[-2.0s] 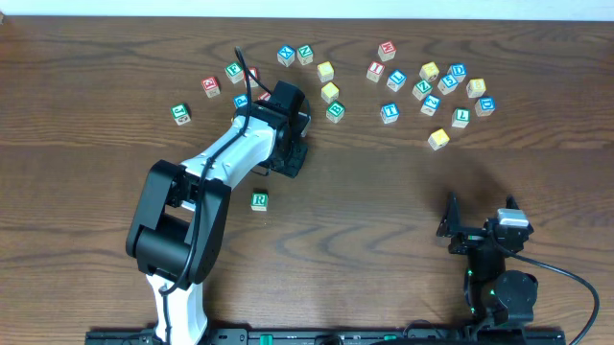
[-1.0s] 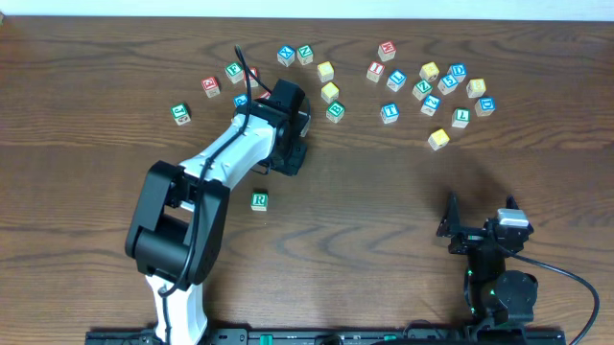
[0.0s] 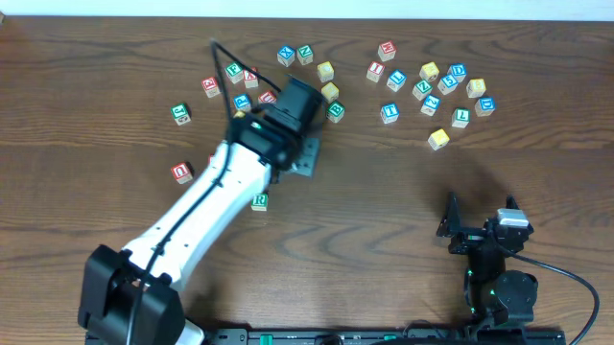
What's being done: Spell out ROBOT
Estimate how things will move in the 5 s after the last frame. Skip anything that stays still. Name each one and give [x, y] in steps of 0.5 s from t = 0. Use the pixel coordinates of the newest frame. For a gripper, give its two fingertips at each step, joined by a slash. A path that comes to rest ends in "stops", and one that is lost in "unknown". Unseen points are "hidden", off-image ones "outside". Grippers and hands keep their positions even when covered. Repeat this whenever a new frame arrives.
robot's left gripper: [291, 151]/[302, 154] [297, 170]/[308, 173] [285, 184]/[296, 186] [274, 203]/[286, 204] [276, 202]/[287, 202] [275, 208]/[286, 208] [280, 202]/[291, 202] [280, 206]/[290, 206] stops

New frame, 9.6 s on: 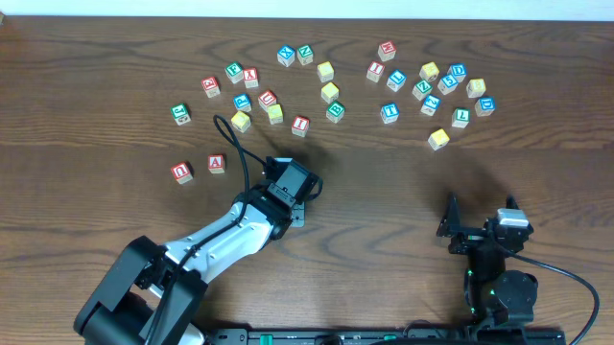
robot's left gripper: [272, 203]/[289, 204] [273, 200]/[290, 201] [269, 188]/[290, 189] [249, 156]/[274, 157] [226, 88]/[254, 95] [239, 88]/[263, 89] [251, 89]/[275, 90] [253, 87]/[276, 92] [260, 100]/[279, 109] [266, 99]/[280, 104] [264, 97]/[282, 100]

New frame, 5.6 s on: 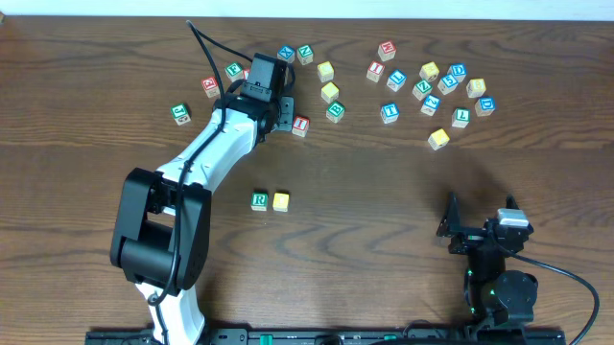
robot's left gripper: [266, 107]/[284, 109] [267, 105]/[288, 106] [267, 115]/[287, 115] [265, 111]/[286, 111] [262, 109]/[282, 108] [263, 111]/[283, 109] [262, 110]/[282, 108] [263, 113]/[281, 111] [265, 117]/[279, 115] [265, 117]/[278, 115] [263, 124]/[276, 123]

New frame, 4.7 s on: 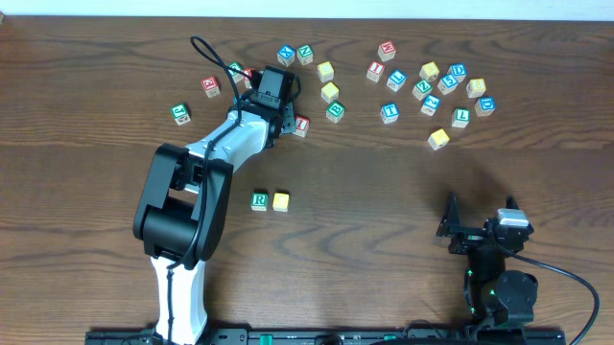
robot's left gripper: [265, 117]/[278, 116] [264, 125]/[275, 125] [277, 122]/[288, 123] [279, 125]/[290, 126] [275, 128]/[287, 127] [261, 136]/[272, 132] [275, 141]/[286, 136] [269, 146]/[279, 140] [268, 155]/[277, 150] [266, 158]/[275, 152] [265, 160]/[275, 154]

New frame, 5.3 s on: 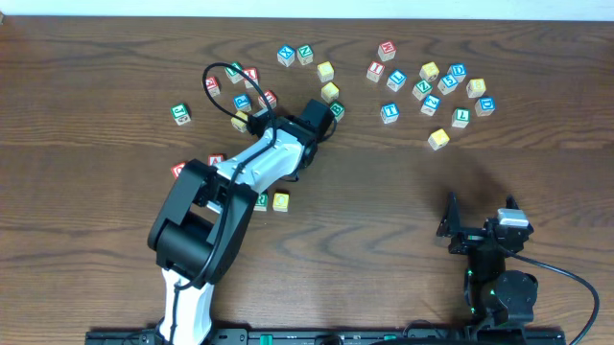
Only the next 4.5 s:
robot's left gripper: [265, 161]/[274, 155] [264, 162]/[275, 155] [262, 163]/[277, 154] [261, 162]/[277, 153] [254, 146]/[270, 137] [248, 123]/[273, 116] [246, 124]/[270, 137] [245, 130]/[269, 147] [252, 143]/[274, 159] [254, 135]/[277, 154]

